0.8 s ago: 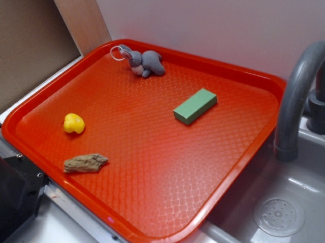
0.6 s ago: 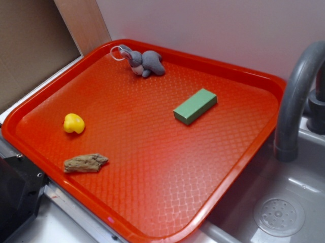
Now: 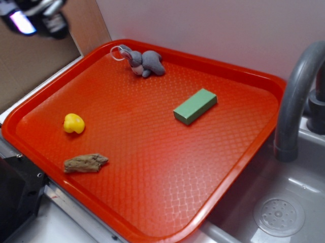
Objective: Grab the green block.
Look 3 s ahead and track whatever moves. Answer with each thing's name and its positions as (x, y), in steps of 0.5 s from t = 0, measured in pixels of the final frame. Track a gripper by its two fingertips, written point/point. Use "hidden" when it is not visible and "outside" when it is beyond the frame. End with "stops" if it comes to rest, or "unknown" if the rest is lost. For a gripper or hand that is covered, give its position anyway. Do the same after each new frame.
green block: (196, 106) (196, 106) (196, 106) (203, 108) (205, 108) (176, 86) (159, 73)
robot's right gripper: (39, 28)/(63, 30) (130, 46)/(161, 52) (180, 77)/(211, 87) (194, 100)/(224, 114) (199, 103)/(225, 117) (192, 103)/(213, 115) (141, 42)/(163, 50)

